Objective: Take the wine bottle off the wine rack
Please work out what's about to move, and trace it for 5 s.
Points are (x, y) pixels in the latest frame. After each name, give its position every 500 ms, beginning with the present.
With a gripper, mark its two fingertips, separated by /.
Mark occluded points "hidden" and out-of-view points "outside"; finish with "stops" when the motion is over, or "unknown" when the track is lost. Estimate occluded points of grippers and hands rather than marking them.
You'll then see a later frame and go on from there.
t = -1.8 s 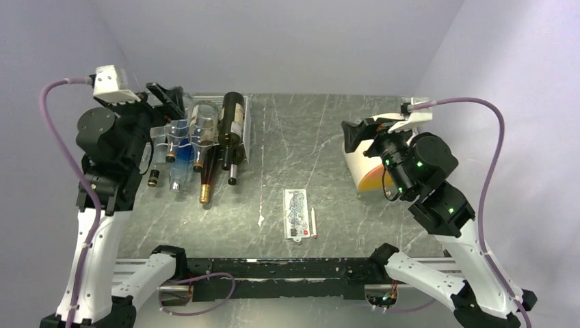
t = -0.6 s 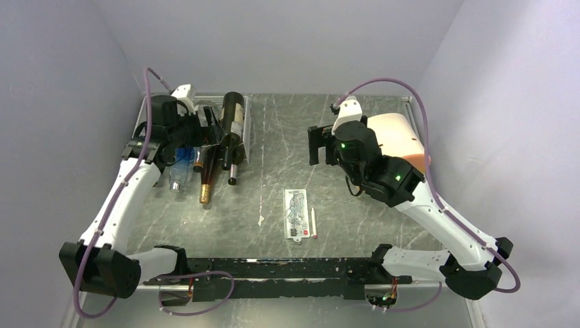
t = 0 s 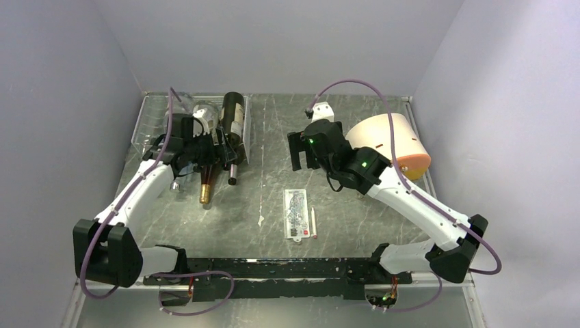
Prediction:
dark green wine bottle: (232, 123) (232, 123) (232, 123) (233, 123) (235, 124) (242, 130) (246, 149) (252, 173) (254, 181) (253, 181) (259, 175)
robot's left gripper: (218, 159)/(237, 156) (227, 158)/(239, 156) (230, 158)/(239, 157) (232, 161)/(237, 159) (231, 156)/(235, 154) (232, 158)/(236, 155) (235, 184)/(240, 181) (238, 207)/(243, 205) (237, 210)/(242, 208) (233, 206)/(243, 204) (220, 174)/(241, 173)
robot's right gripper: (294, 154)/(324, 147) (294, 154)/(324, 147) (297, 159)/(326, 152) (297, 161)/(326, 154) (293, 163)/(322, 155) (283, 168)/(310, 157) (254, 187)/(271, 165) (250, 207)/(256, 178) (243, 207)/(240, 180) (239, 198)/(237, 177) (242, 189)/(248, 167)

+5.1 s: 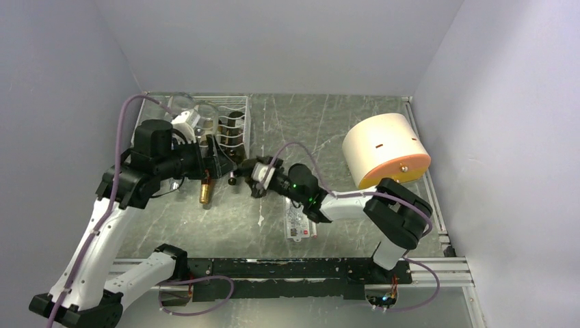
dark green wine bottle: (262, 172) (285, 135) (293, 119) (297, 115) stops
robot's left gripper: (214, 166)/(236, 166) (212, 168)/(233, 167) (219, 173)/(238, 172) (216, 171)/(236, 169) (207, 154)/(231, 151) (178, 154)/(204, 147) (193, 158)/(209, 155) (200, 160)/(214, 156) (203, 158)/(211, 156) (205, 155)/(212, 151) (209, 150)/(213, 144)
robot's right gripper: (247, 178)/(256, 157) (273, 132)/(290, 119) (284, 111)/(301, 103) (286, 109)/(305, 103) (291, 100)/(315, 93) (282, 129)/(306, 116) (281, 164)/(301, 148) (290, 168)/(311, 152) stops

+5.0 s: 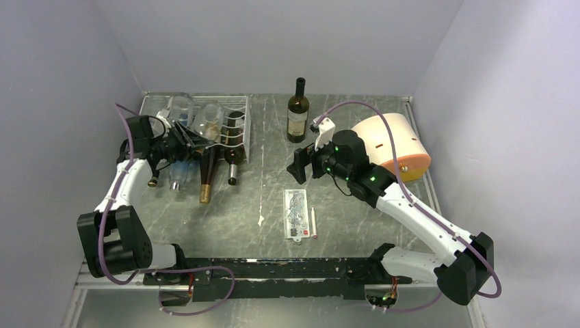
clear glass bottle: (208, 127) (209, 126) (207, 125) (203, 122) (216, 128) (240, 166) (245, 190) (248, 199) (252, 200) (265, 203) (280, 194)
robot's left gripper: (210, 149)/(213, 143) (211, 146)/(212, 138) (207, 146)/(208, 139) (204, 143)/(204, 136) (209, 151)/(210, 145) (237, 191)/(240, 185) (237, 213)/(242, 207) (238, 221)/(245, 216) (238, 215)/(248, 209) (239, 203)/(253, 197) (194, 156)/(218, 153)
robot's right gripper: (288, 168)/(310, 154) (289, 167)/(311, 154) (289, 170)/(310, 158) (284, 172)/(305, 161) (278, 167)/(299, 154) (269, 178)/(287, 160) (241, 216)/(242, 185) (233, 225)/(229, 194) (230, 220)/(228, 194) (233, 208)/(234, 191) (248, 185)/(255, 173)

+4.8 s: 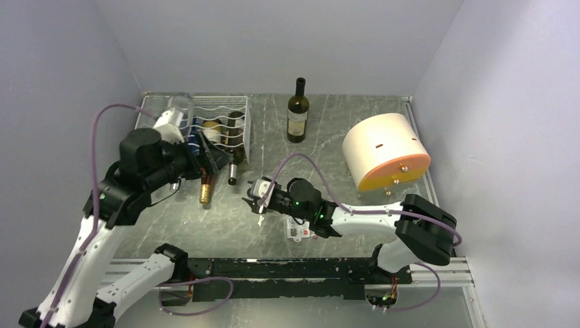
clear glass bottle: (275, 205) (293, 171) (305, 148) (316, 138) (320, 134) stops
robot's left gripper: (210, 160)/(232, 157) (184, 162)/(211, 158) (186, 171)/(211, 168) (187, 168)/(213, 166) (188, 168)/(213, 165) (189, 168)/(214, 165) (184, 160)/(212, 158) (162, 141)/(191, 141) (162, 146)/(186, 147) (164, 154)/(183, 155) (170, 147)/(181, 147)
robot's right gripper: (242, 197)/(246, 183) (271, 154)/(279, 146) (296, 119)/(306, 115) (312, 111)/(321, 108) (316, 102)/(325, 101) (312, 94)/(337, 90) (306, 91)/(335, 83) (286, 153)/(307, 137) (291, 171)/(309, 152) (287, 177)/(304, 158) (285, 178)/(303, 163)

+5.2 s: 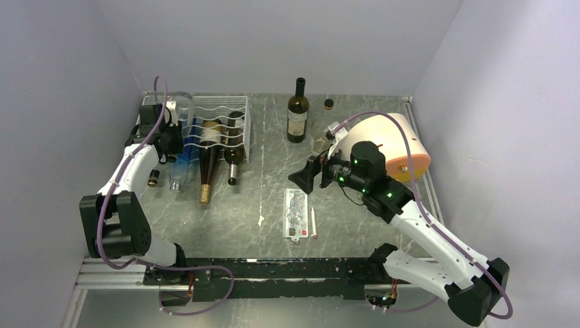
clear glass bottle with label: (178, 121) (178, 121) (179, 121) (180, 122) (180, 124) (180, 125) (182, 125) (187, 124) (203, 131) (228, 157) (231, 185)
robot's left gripper: (172, 148)/(182, 148) (172, 148)/(185, 147) (174, 149)/(184, 149) (177, 148)/(187, 146) (185, 150)/(193, 146) (189, 150)/(194, 144) (192, 149)/(194, 142) (196, 149)/(196, 142) (212, 156)/(213, 150) (231, 191)/(233, 186) (227, 216)/(232, 211)
robot's right gripper: (289, 176)/(308, 162) (293, 174)/(312, 160) (293, 175)/(312, 161) (295, 174)/(315, 160) (296, 174)/(317, 160) (296, 174)/(317, 160) (296, 174)/(317, 160) (295, 174)/(316, 161) (294, 173)/(315, 161) (275, 185)/(294, 168) (246, 215)/(249, 184)

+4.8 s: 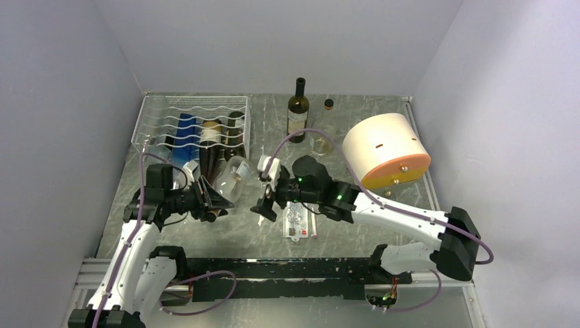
clear glass bottle with label: (230, 183) (233, 190) (238, 199) (241, 201) (244, 202) (250, 202) (264, 201) (276, 175) (289, 150) (294, 144) (297, 141)
robot's left gripper: (228, 210)/(233, 205) (225, 218)/(231, 213) (230, 223)/(237, 220) (233, 224)/(241, 221) (232, 217)/(245, 214) (228, 201)/(244, 199) (189, 165)/(210, 166) (185, 179)/(207, 178) stops
robot's right gripper: (251, 208)/(260, 179) (234, 221)/(228, 190) (228, 226)/(220, 196) (228, 226)/(224, 201) (226, 219)/(224, 201) (226, 209)/(227, 195) (240, 196)/(244, 183) (267, 149)/(275, 143) (279, 126)/(288, 122) (289, 119)/(298, 115) (283, 114)/(304, 105)

